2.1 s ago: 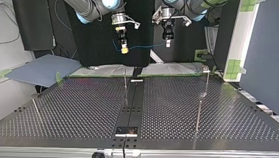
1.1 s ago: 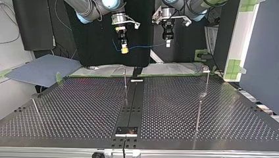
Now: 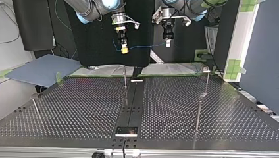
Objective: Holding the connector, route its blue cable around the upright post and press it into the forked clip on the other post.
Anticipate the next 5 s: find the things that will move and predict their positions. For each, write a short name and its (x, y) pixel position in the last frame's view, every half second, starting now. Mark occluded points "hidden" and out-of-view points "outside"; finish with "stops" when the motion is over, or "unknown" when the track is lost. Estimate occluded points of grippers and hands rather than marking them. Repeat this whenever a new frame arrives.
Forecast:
thin blue cable: (156, 46) (156, 46) (156, 46) (156, 46) (156, 46) (156, 46) (157, 47) (158, 48) (159, 50) (161, 57) (164, 67)
robot's left gripper: (168, 46) (168, 46) (168, 46) (168, 46) (168, 46) (168, 46) (167, 46) (166, 46) (170, 51) (177, 59) (185, 69)
robot's right gripper: (125, 50) (125, 50) (125, 50) (125, 50) (125, 50) (125, 50) (131, 49) (130, 51) (129, 50) (128, 55) (130, 68)

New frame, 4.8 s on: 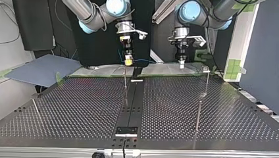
thin blue cable: (162, 64) (167, 72) (177, 84) (186, 93) (192, 102) (194, 111) (195, 116) (191, 116) (188, 117) (185, 117) (185, 117)
robot's left gripper: (182, 67) (192, 74) (210, 85) (231, 99) (235, 111) (234, 122) (233, 124) (218, 119) (211, 116) (203, 114) (203, 114)
robot's right gripper: (129, 62) (129, 75) (130, 85) (138, 93) (137, 99) (138, 105) (138, 108) (132, 108) (126, 108) (127, 103) (127, 100)

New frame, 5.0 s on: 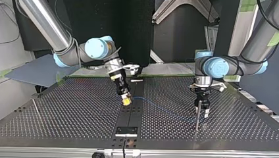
thin blue cable: (185, 117) (182, 113) (177, 110) (174, 105) (173, 100) (171, 94) (169, 92) (167, 93) (167, 93) (170, 92) (171, 92)
robot's right gripper: (127, 100) (128, 90) (121, 85) (113, 79) (106, 73) (100, 63) (96, 57) (96, 54) (99, 51) (102, 46) (101, 48)

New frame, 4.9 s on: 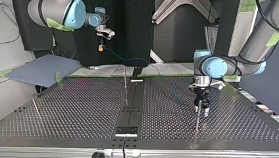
robot's left gripper: (203, 113) (195, 109) (188, 103) (191, 97) (189, 86) (196, 85) (213, 92) (218, 100) (208, 106) (218, 112) (214, 105)

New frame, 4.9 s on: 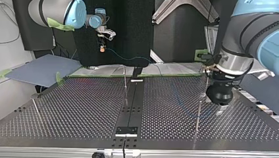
robot's left gripper: (215, 107) (214, 99) (219, 96) (221, 96) (220, 97) (209, 101) (192, 94) (188, 91) (183, 94) (179, 97) (176, 91)

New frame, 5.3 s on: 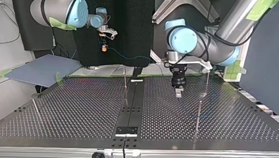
robot's left gripper: (180, 93) (182, 94) (182, 99) (181, 103) (186, 110) (188, 111) (183, 108) (179, 100) (174, 94) (172, 86) (171, 83)

